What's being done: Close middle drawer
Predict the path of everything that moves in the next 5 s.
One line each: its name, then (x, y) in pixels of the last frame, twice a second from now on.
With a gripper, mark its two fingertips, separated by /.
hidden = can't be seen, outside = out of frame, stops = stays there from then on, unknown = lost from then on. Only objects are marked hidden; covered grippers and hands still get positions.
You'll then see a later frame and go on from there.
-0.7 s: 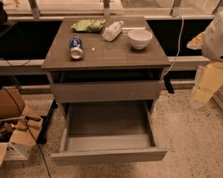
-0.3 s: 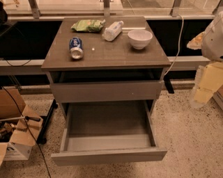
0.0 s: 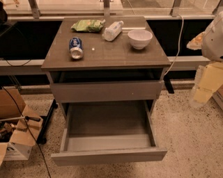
robot gripper with yellow fingers: (187, 46)/(193, 105) (181, 74)/(183, 101) (178, 88)/(179, 91) (170, 100)/(171, 103) (164, 115)/(164, 119) (160, 127)/(160, 131) (158, 130)/(158, 134) (154, 140)/(155, 144) (154, 150)/(154, 154) (154, 159)/(155, 162) (150, 159)/(151, 162)

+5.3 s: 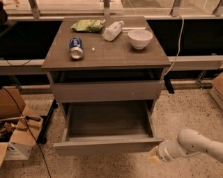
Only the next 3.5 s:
grey wooden drawer: (108, 128) (108, 128) (108, 125) (108, 122) (108, 118) (107, 114) stops
robot gripper with yellow fingers: (146, 156)/(147, 159) (141, 152)/(142, 155) (137, 148)/(138, 150) (130, 142)/(131, 144) (124, 133)/(124, 136) (120, 125)/(120, 128) (117, 117)/(118, 119) (117, 116)/(115, 123)

